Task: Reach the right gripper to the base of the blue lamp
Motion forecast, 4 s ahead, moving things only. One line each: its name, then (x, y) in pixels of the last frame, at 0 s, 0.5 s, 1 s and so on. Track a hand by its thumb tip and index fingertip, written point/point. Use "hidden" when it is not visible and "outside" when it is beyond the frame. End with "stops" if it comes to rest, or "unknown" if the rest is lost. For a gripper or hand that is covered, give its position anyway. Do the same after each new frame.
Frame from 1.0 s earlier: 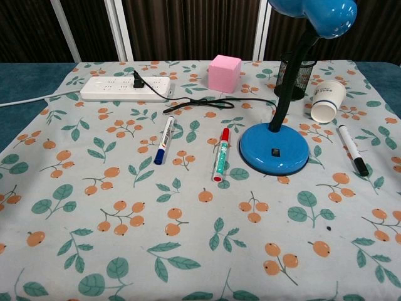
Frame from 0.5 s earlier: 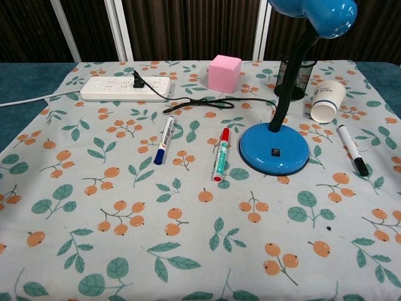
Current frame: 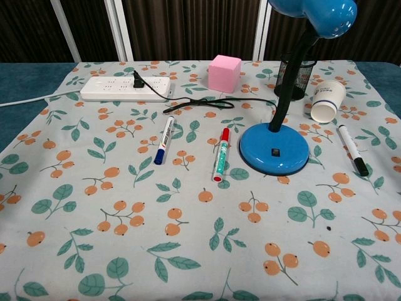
five-fingered robot hand: outside outside (360, 176)/(321, 123) (322, 179)/(287, 132) (306, 188)/(274, 146) (308, 191)/(274, 152) (309, 192)/(274, 152) (314, 180)/(281, 140) (322, 162)/(291, 120)

